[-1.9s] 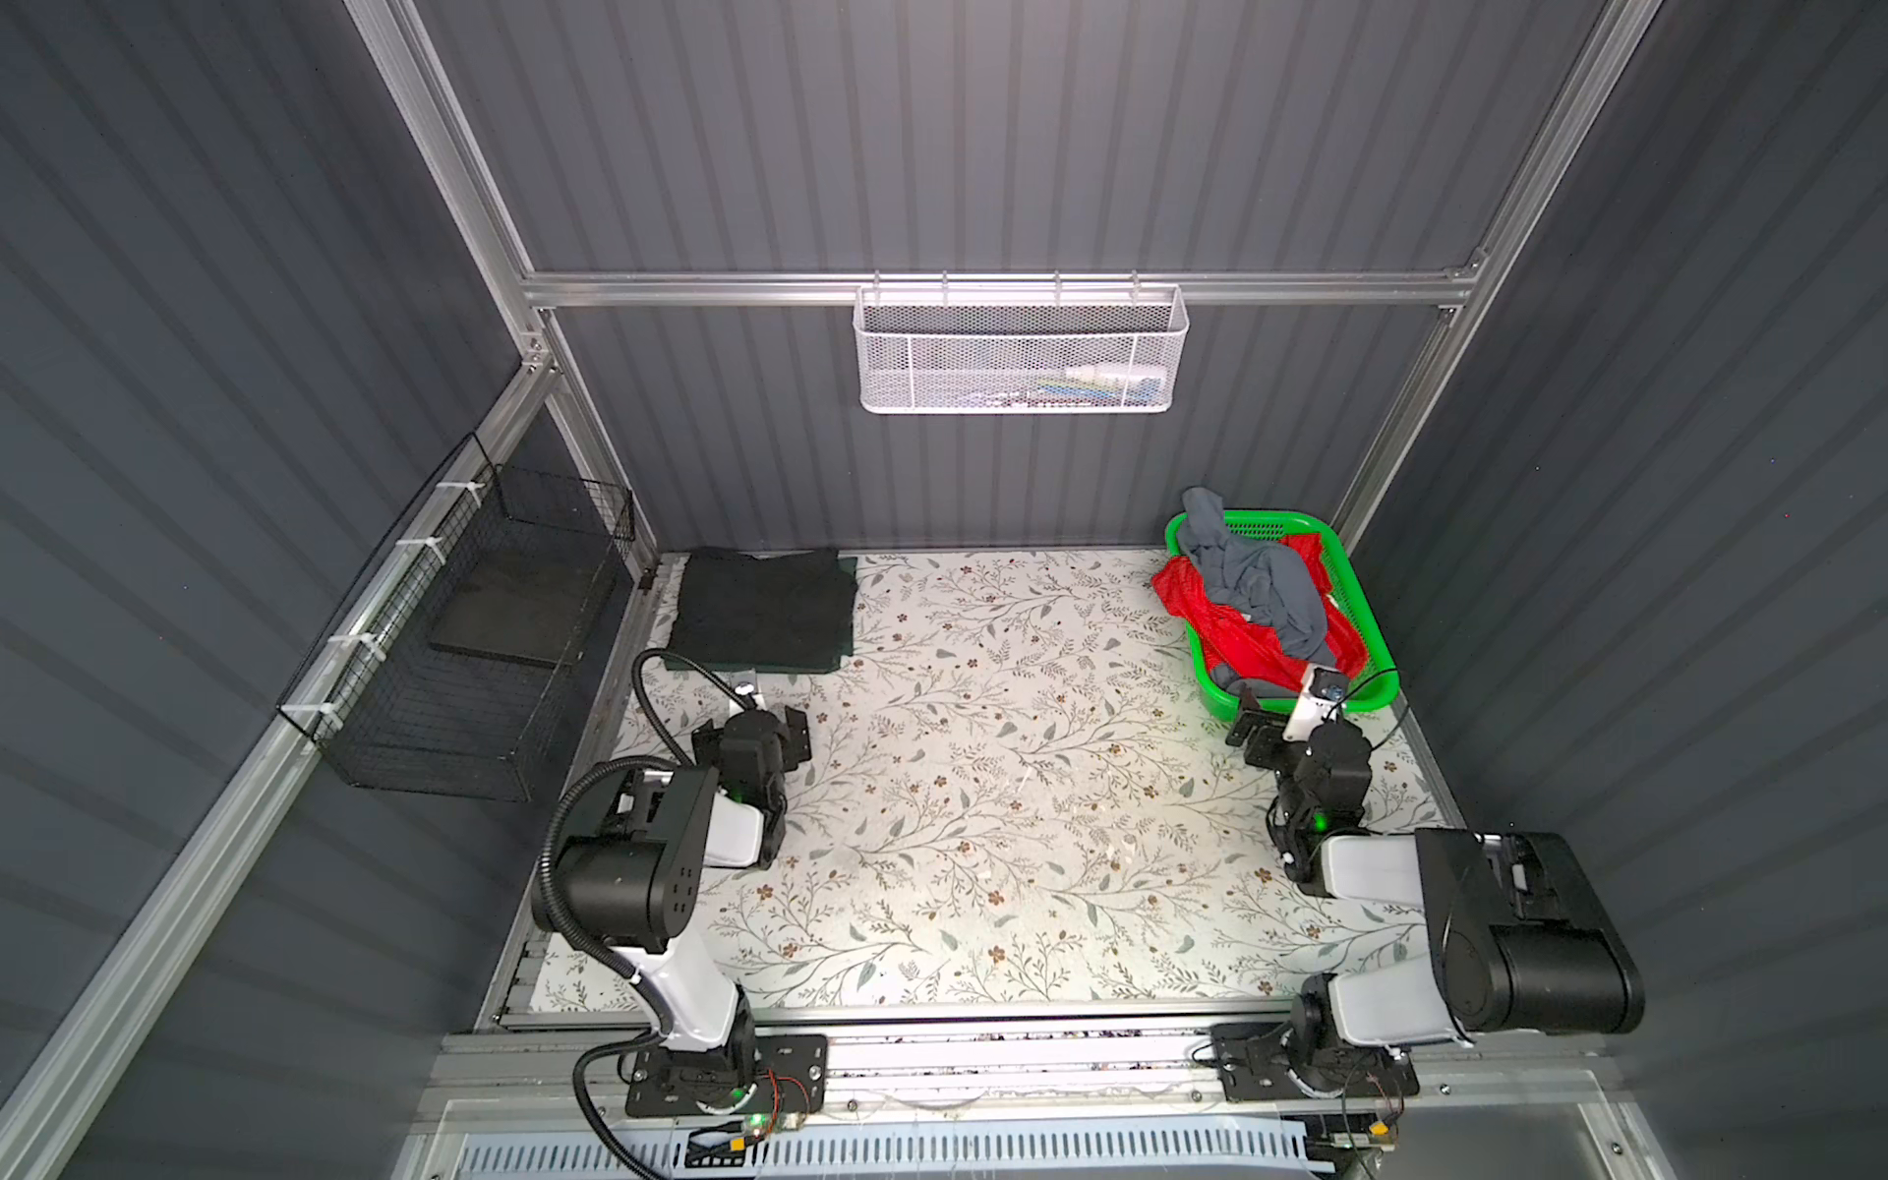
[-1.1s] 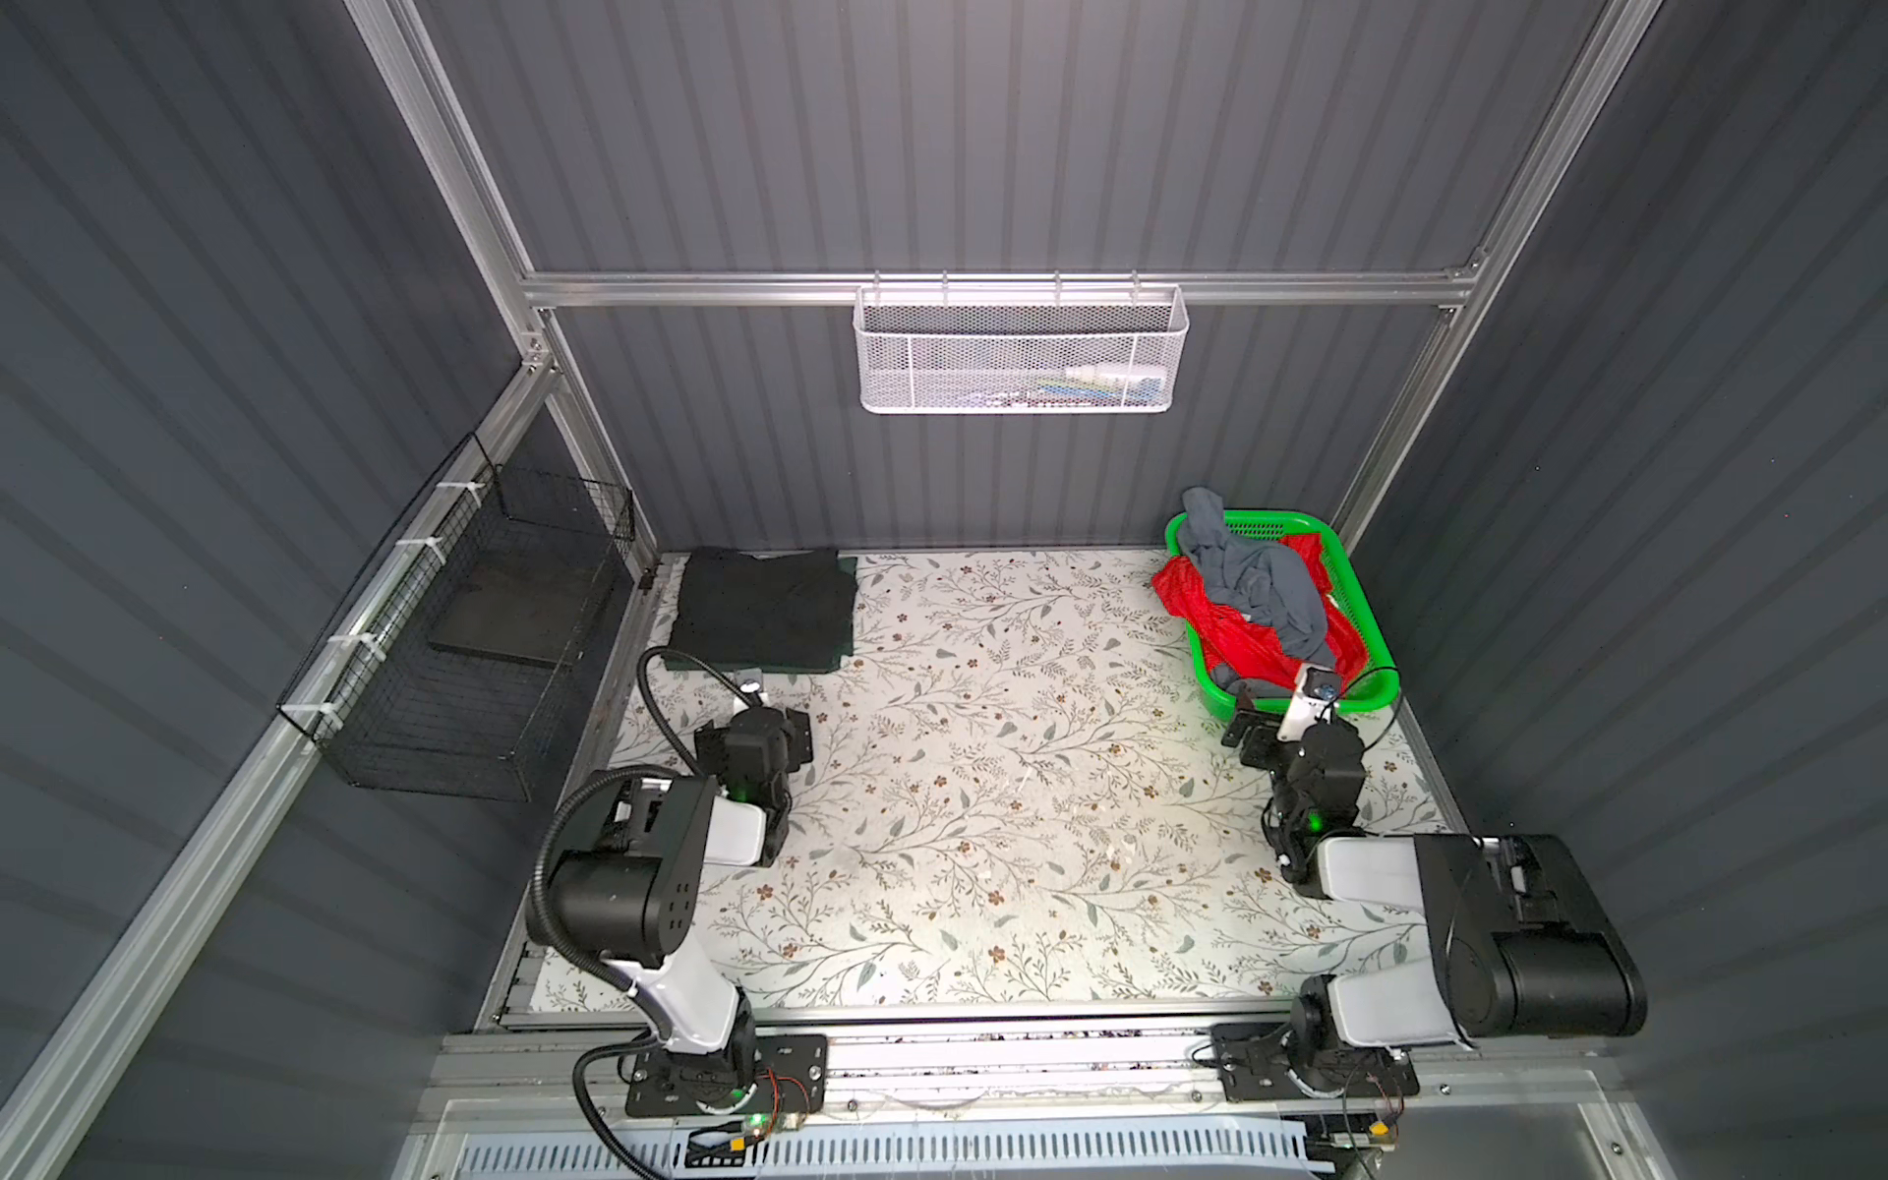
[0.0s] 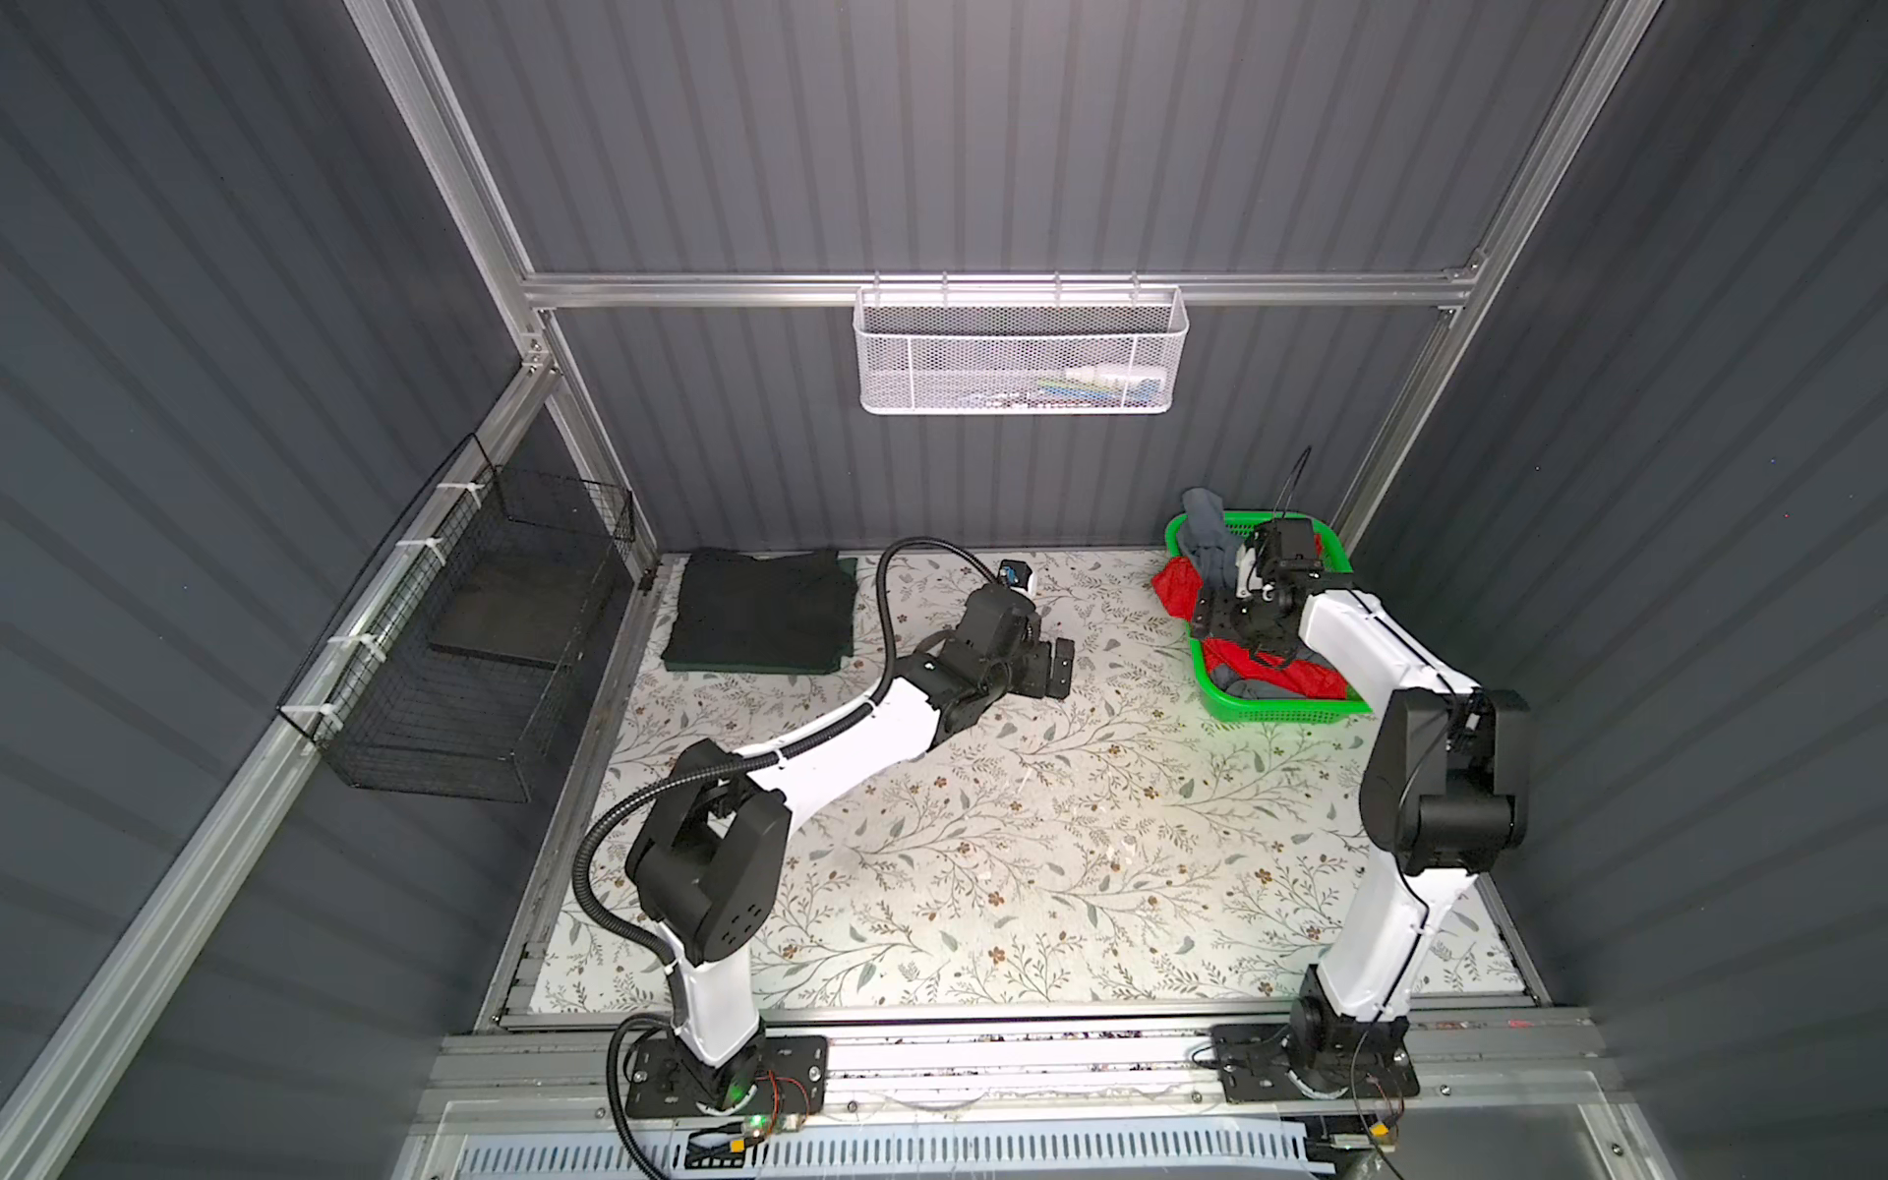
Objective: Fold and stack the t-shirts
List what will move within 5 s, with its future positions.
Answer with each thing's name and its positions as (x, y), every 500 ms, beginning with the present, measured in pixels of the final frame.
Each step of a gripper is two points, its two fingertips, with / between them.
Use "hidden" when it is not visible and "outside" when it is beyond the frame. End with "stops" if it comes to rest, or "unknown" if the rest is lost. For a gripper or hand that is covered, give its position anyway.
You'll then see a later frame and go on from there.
red t-shirt: (1254, 628) (1244, 626) (1233, 623) (1233, 602) (1233, 584) (1214, 581) (1130, 656) (1094, 688) (1076, 682) (966, 668) (959, 679)
grey t-shirt: (1260, 584) (1267, 594) (1276, 608) (1313, 636) (1348, 661) (1339, 656) (1309, 677) (1295, 687) (1293, 685) (1281, 673) (1288, 658)
robot's left gripper: (1001, 639)/(1069, 651) (1000, 624)/(1071, 635) (1009, 621)/(1081, 629) (1002, 627)/(1073, 634) (971, 617)/(1045, 620) (954, 627)/(1028, 630) (979, 618)/(1051, 627) (1059, 615)/(1119, 630) (1094, 607)/(1095, 607) (967, 554)/(968, 554) (961, 578)/(962, 578)
robot's right gripper: (1193, 621)/(1250, 633) (1197, 624)/(1205, 626) (1219, 598)/(1223, 599) (1253, 557)/(1257, 559) (1254, 526)/(1257, 527) (1210, 464)/(1213, 465) (1155, 481)/(1157, 482) (1133, 542)/(1135, 544) (1125, 537)/(1152, 555) (1210, 641)/(1281, 676) (1221, 761)/(1286, 805)

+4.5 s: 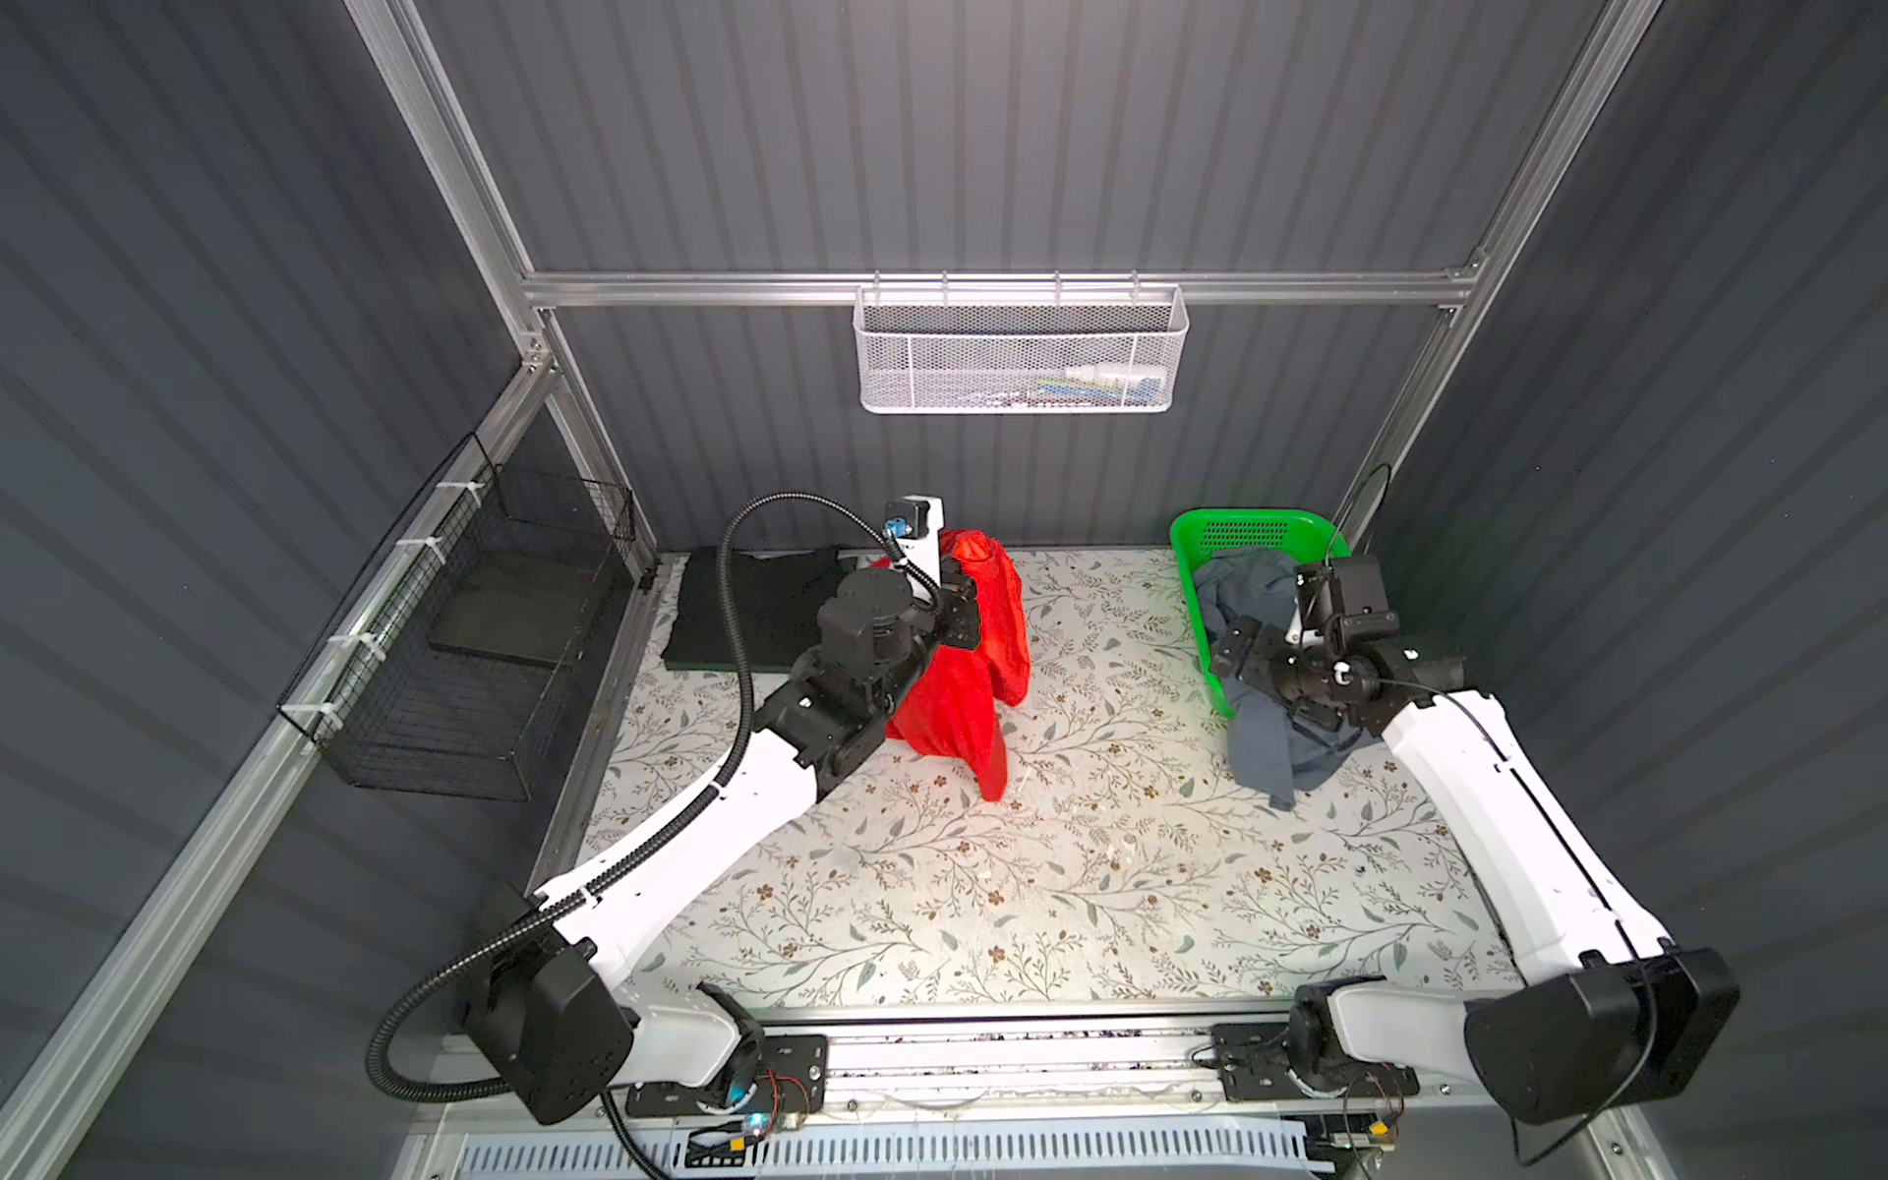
red t-shirt: (959, 667) (959, 680) (959, 692) (959, 693) (957, 696) (954, 701) (962, 693) (1017, 653) (1022, 726) (974, 788) (979, 793)
grey t-shirt: (1280, 673) (1288, 657) (1279, 657) (1275, 650) (1266, 633) stops
robot's left gripper: (964, 555)/(965, 555) (961, 578)/(962, 578) (967, 586)/(968, 586) (964, 590)/(965, 590) (962, 588)/(963, 589) (954, 599)/(955, 599) (949, 599)/(950, 599) (1064, 511)/(1066, 511) (892, 641)/(921, 639) (833, 696)/(910, 684) (895, 747)/(962, 741)
robot's right gripper: (1216, 654)/(1287, 689) (1220, 763)/(1284, 807) (1243, 731)/(1292, 757) (1285, 702)/(1286, 702) (1282, 533)/(1283, 534) (1252, 547)/(1316, 577) (1194, 677)/(1262, 708) (1204, 749)/(1263, 788) (1157, 768)/(1216, 804) (1082, 769)/(1136, 796) (1078, 769)/(1097, 779)

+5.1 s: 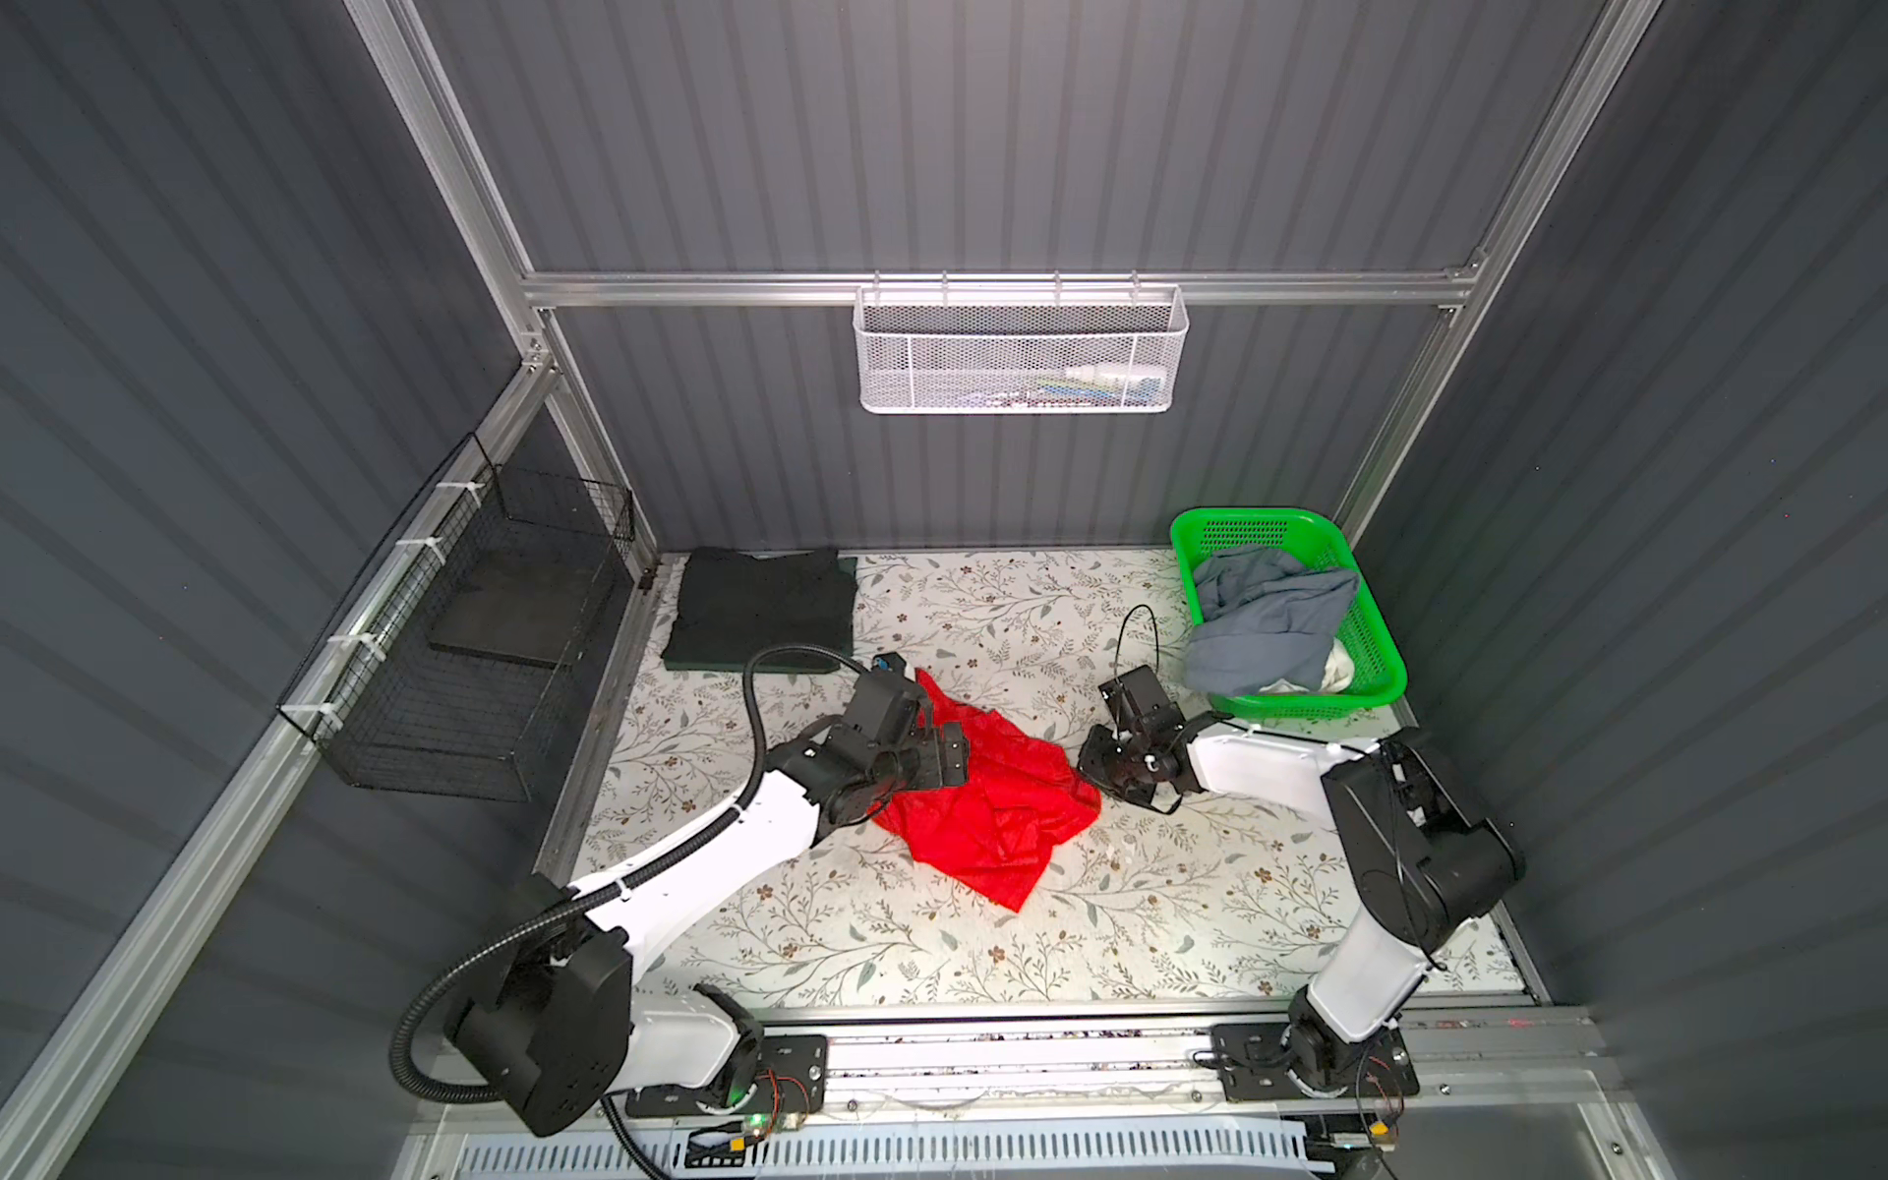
red t-shirt: (979, 794) (985, 790) (1000, 782) (1000, 785) (1027, 770) (1009, 691) (973, 658) (982, 759) (985, 779) stops
robot's left gripper: (896, 751)/(962, 745) (906, 765)/(951, 761) (904, 764)/(947, 760) (931, 768)/(970, 768) (926, 723)/(926, 723) (855, 583)/(855, 583) (802, 617)/(802, 617) (779, 789)/(798, 781) (764, 761)/(838, 736) (878, 681)/(938, 678) (936, 680)/(957, 681)
robot's right gripper: (1081, 771)/(1091, 776) (1103, 753)/(1103, 754) (1116, 727)/(1117, 727) (1111, 716)/(1111, 716) (1130, 667)/(1130, 668) (1170, 541)/(1170, 541) (1249, 607)/(1250, 607) (1228, 811)/(1233, 814) (1171, 746)/(1235, 772) (1092, 707)/(1141, 723) (1113, 738)/(1119, 740)

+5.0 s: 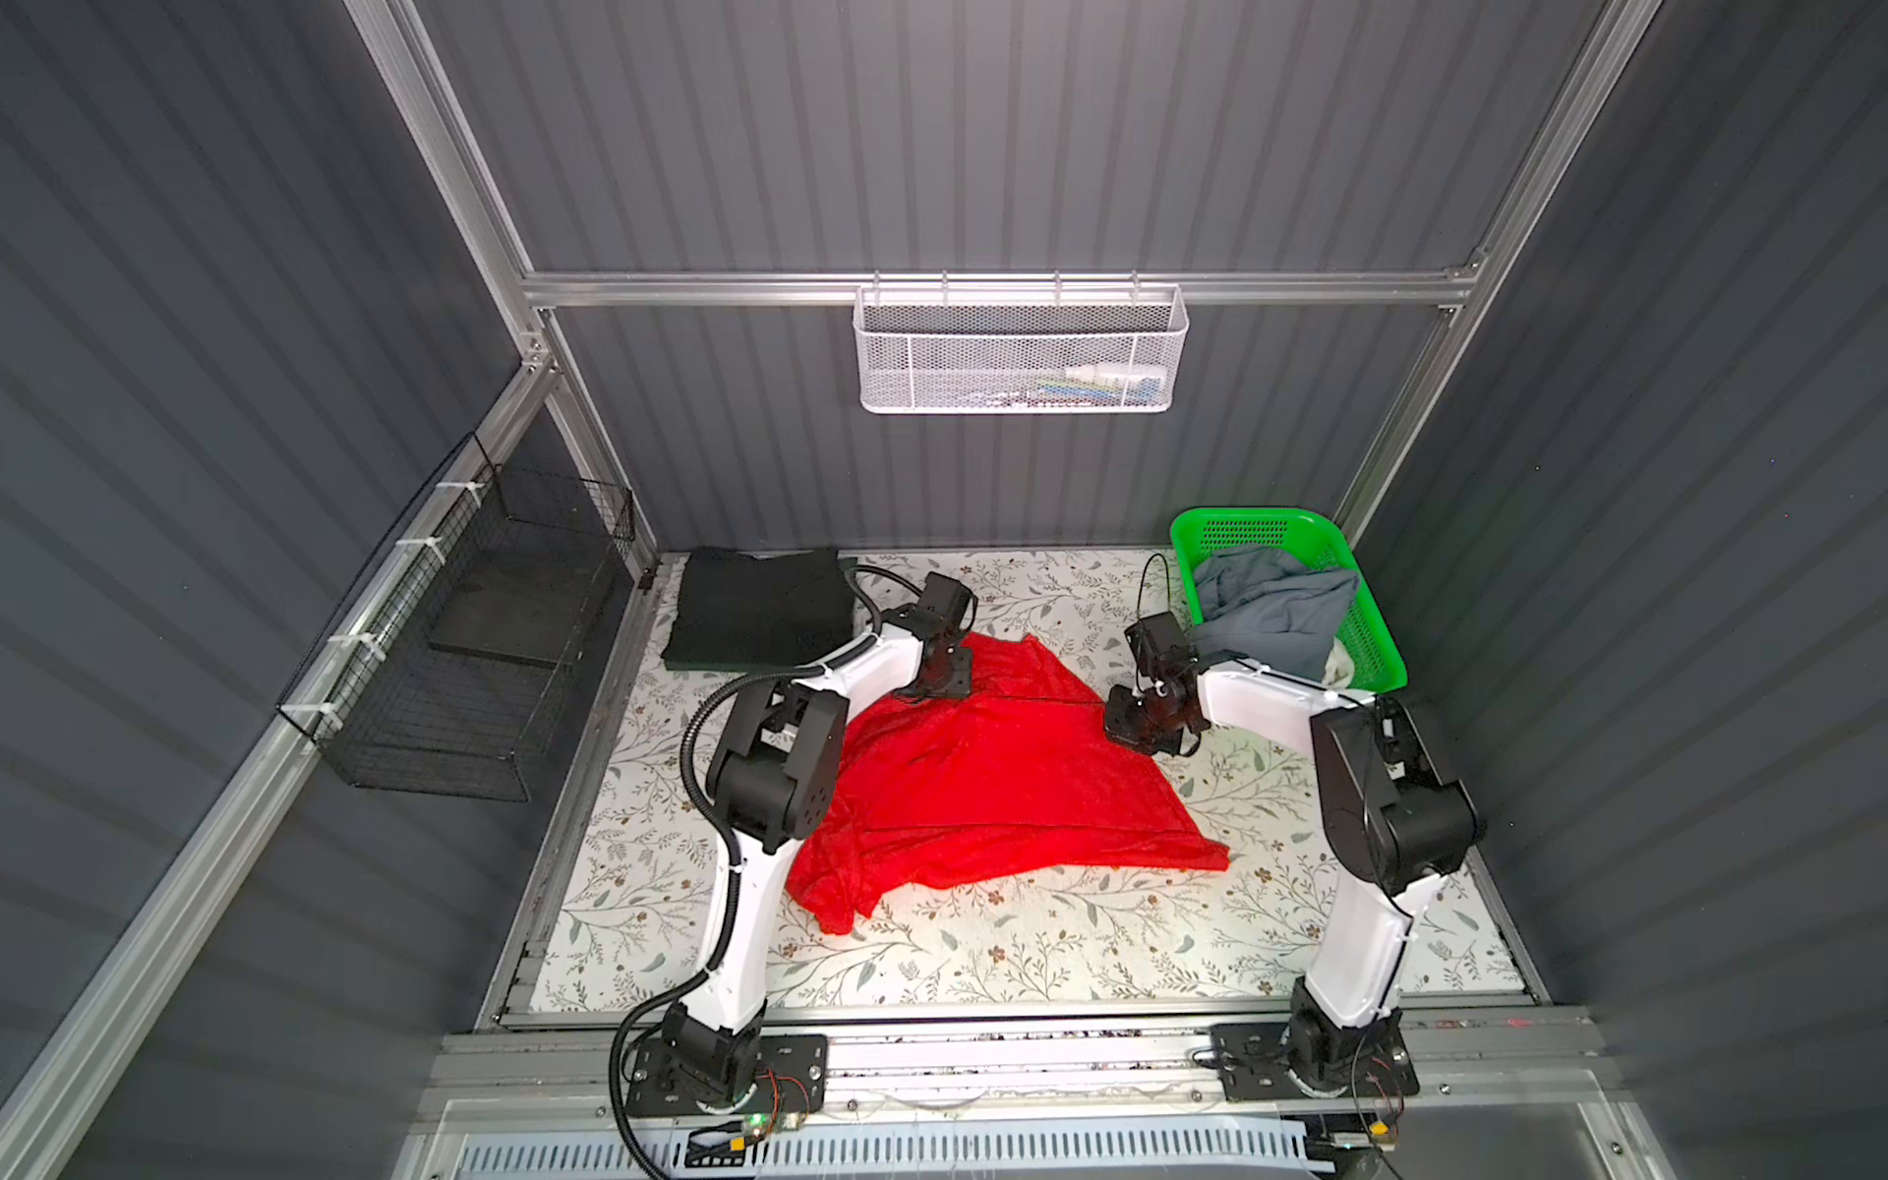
robot's left gripper: (931, 682)/(958, 683) (938, 675)/(939, 675) (949, 690)/(976, 692) (974, 696)/(980, 696) (951, 684)/(951, 684) (865, 650)/(865, 650) (833, 602)/(859, 598) (818, 697)/(893, 689) (859, 809)/(905, 806) (881, 839)/(913, 837) (875, 832)/(876, 832)
robot's right gripper: (1110, 736)/(1120, 739) (1161, 726)/(1161, 726) (1125, 730)/(1151, 743) (1107, 738)/(1112, 740) (1140, 749)/(1140, 749) (1168, 760)/(1168, 760) (1201, 766)/(1214, 774) (1172, 736)/(1240, 768) (1180, 796)/(1244, 830) (1166, 815)/(1221, 853) (1169, 805)/(1228, 844)

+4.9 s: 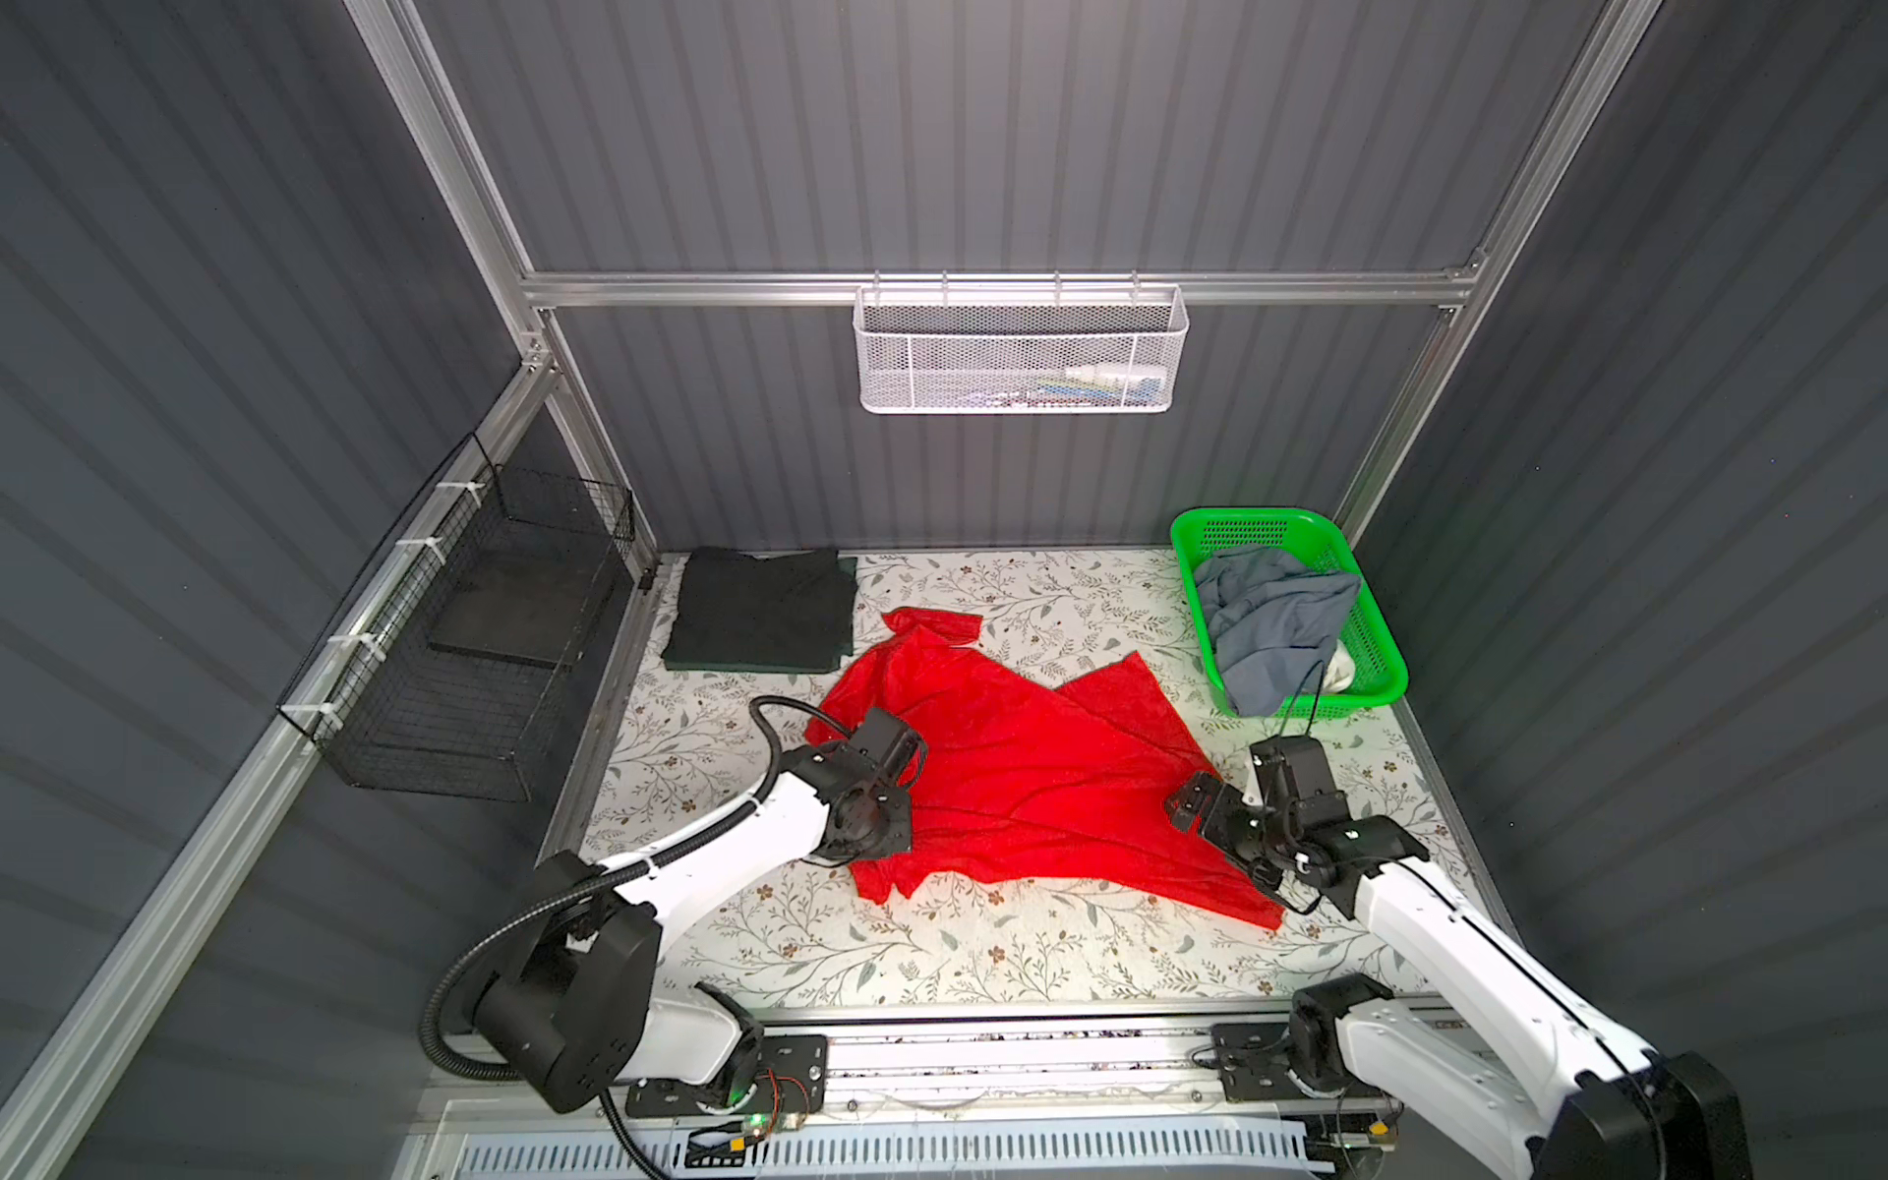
robot's left gripper: (881, 838)/(882, 838) (819, 812)/(820, 812) (785, 773)/(786, 773) (750, 712)/(823, 697) (763, 812)/(828, 799) (820, 831)/(860, 824) (828, 842)/(863, 837) (824, 838)/(858, 834) (811, 831)/(846, 826) (817, 848)/(849, 845) (824, 847)/(836, 846)
robot's right gripper: (1169, 803)/(1227, 842) (1158, 795)/(1218, 833) (1139, 760)/(1198, 796) (1130, 729)/(1189, 762) (1154, 720)/(1212, 757) (1177, 751)/(1234, 794) stops

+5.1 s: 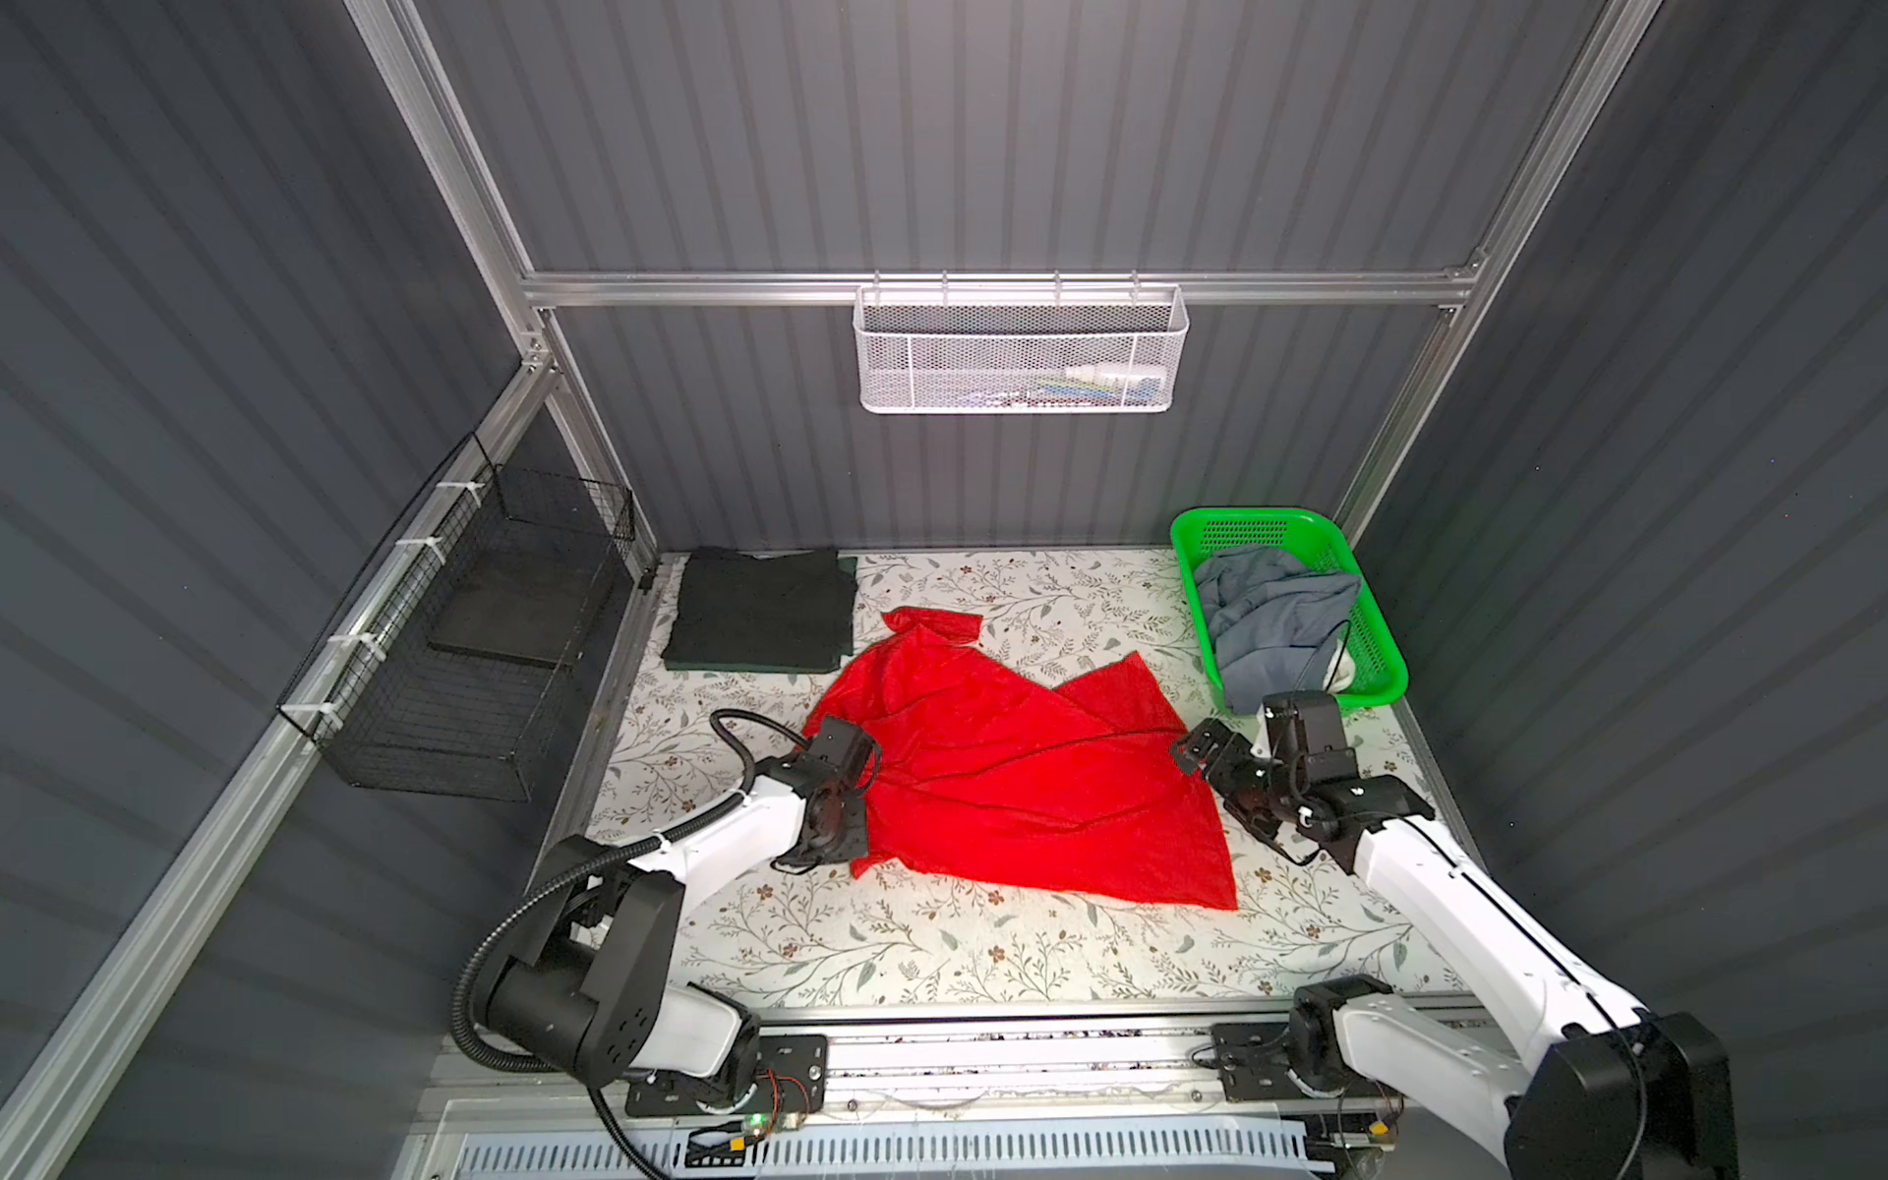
red t-shirt: (1015, 773) (1015, 773) (1013, 775) (1008, 779) (991, 792) stops
robot's left gripper: (825, 846)/(836, 845) (816, 838)/(856, 834) (842, 829)/(856, 827) (830, 823)/(833, 823) (792, 854)/(823, 844) (804, 797)/(865, 777) (877, 678)/(941, 665) (873, 650)/(936, 636) (866, 620)/(924, 605) stops
robot's right gripper: (1174, 748)/(1225, 794) (1173, 752)/(1225, 798) (1174, 753)/(1226, 799) (1167, 735)/(1231, 769) (1139, 736)/(1207, 762) (1123, 731)/(1189, 748) (1142, 740)/(1192, 757) (1114, 663)/(1160, 674) (1091, 679)/(1130, 688) (1104, 684)/(1104, 684) (1176, 659)/(1176, 659)

